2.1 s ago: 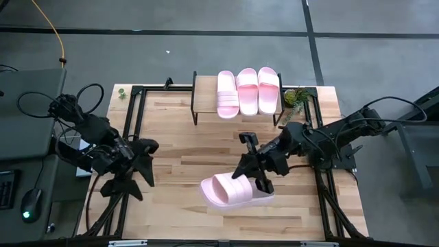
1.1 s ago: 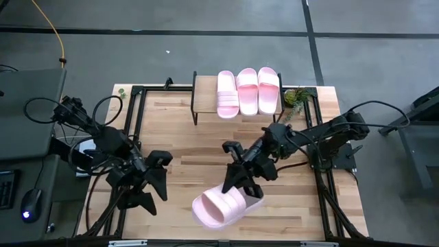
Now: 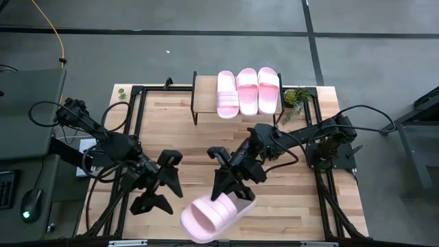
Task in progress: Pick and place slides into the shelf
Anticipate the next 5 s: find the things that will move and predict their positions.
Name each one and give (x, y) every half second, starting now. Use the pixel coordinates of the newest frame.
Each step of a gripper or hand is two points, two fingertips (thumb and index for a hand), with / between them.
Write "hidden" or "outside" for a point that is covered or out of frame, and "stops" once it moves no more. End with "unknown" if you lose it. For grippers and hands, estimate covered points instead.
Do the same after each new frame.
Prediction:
pink slide with ribbed strap: (217, 215) (215, 214) (214, 213) (211, 211) (208, 208) (206, 206) (207, 205) (207, 204) (208, 203) (207, 197) (202, 184)
robot's left gripper: (180, 199)/(172, 213) (193, 188)/(184, 202) (186, 201)/(175, 213) (187, 198)/(176, 211) (190, 195)/(179, 209) (191, 193)/(182, 207) (186, 199)/(184, 203) (185, 200)/(184, 202) (185, 200)/(184, 202) (189, 197)/(188, 199) (179, 186)/(177, 188)
robot's right gripper: (213, 200)/(213, 200) (212, 201)/(212, 201) (209, 199)/(209, 199) (203, 192)/(203, 192) (201, 190)/(201, 190) (199, 190)/(199, 190) (200, 191)/(200, 191) (201, 193)/(201, 193) (201, 193)/(200, 192) (200, 193)/(196, 185) (205, 176)/(203, 167)

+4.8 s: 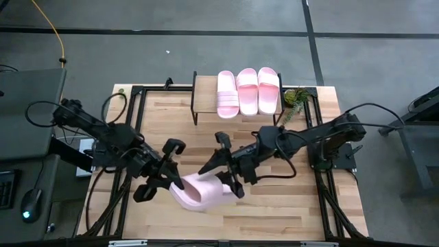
pink slide with ribbed strap: (203, 191) (200, 172) (201, 159) (201, 143) (201, 130) (205, 111) (207, 111) (209, 104) (208, 100) (206, 97) (206, 96)
robot's left gripper: (181, 192)/(180, 194) (179, 176)/(178, 178) (188, 166)/(188, 168) (192, 154)/(191, 155) (194, 139)/(194, 140) (199, 118)/(199, 120) (202, 119)/(202, 121) (206, 112)/(206, 113) (205, 108)/(205, 110) stops
robot's right gripper: (202, 184)/(199, 175) (210, 164)/(209, 154) (215, 147)/(215, 138) (228, 133)/(230, 125) (228, 144)/(228, 136) (232, 142)/(232, 134) (231, 148)/(231, 141) (228, 151)/(228, 144) (228, 153)/(228, 146) stops

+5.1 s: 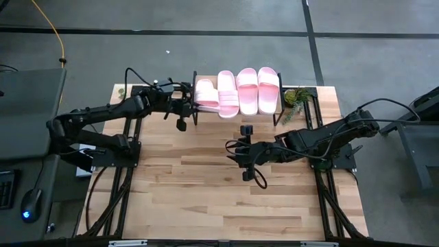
robot's left gripper: (203, 105)/(203, 107) (204, 104)/(204, 106) (201, 102)/(201, 105) (200, 102)/(200, 107) (199, 102)/(198, 111) (198, 102)/(197, 112) (197, 104)/(195, 116) (199, 96)/(199, 106) (203, 102)/(203, 110) (202, 99)/(202, 108) (203, 109)/(202, 119)

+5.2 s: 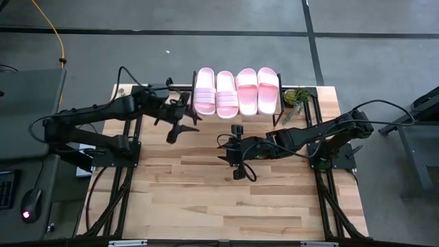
robot's left gripper: (202, 120)/(199, 129) (188, 137)/(184, 146) (171, 122)/(169, 133) (161, 118)/(159, 128) (159, 117)/(158, 127) (152, 118)/(150, 129) (144, 114)/(143, 124) (155, 124)/(154, 133) (157, 127)/(156, 136) (157, 127)/(156, 137) (161, 125)/(160, 134)
robot's right gripper: (218, 156)/(218, 149) (228, 151)/(227, 143) (270, 129)/(269, 120) (293, 134)/(291, 126) (291, 124)/(290, 116) (312, 140)/(308, 131) (313, 121)/(312, 113) (300, 127)/(300, 120) (293, 128)/(293, 120) stops

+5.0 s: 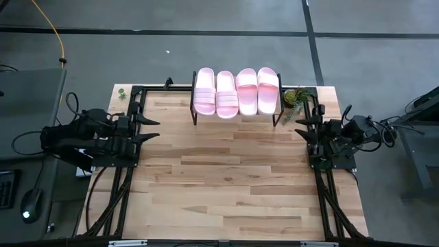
robot's left gripper: (161, 125)/(160, 134) (161, 125)/(160, 134) (161, 125)/(160, 134) (161, 125)/(160, 134) (161, 126)/(160, 136) (158, 126)/(157, 135) (164, 128)/(164, 137) (166, 128)/(166, 137) (169, 127)/(169, 135) (172, 131)/(172, 139) (173, 132)/(173, 139)
robot's right gripper: (293, 129)/(294, 122) (294, 129)/(295, 122) (293, 130)/(294, 123) (289, 126)/(291, 119) (286, 129)/(287, 122) (286, 128)/(287, 122) (286, 133)/(286, 126) (282, 130)/(283, 123) (281, 132)/(281, 126) (276, 136)/(277, 130) (275, 139)/(275, 132)

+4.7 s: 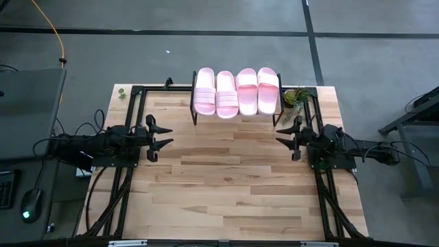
human hand: outside outside outside outside outside outside outside (0, 232)/(7, 219) (5, 214)/(16, 199) (12, 209)/(22, 194) (14, 209)/(25, 195)

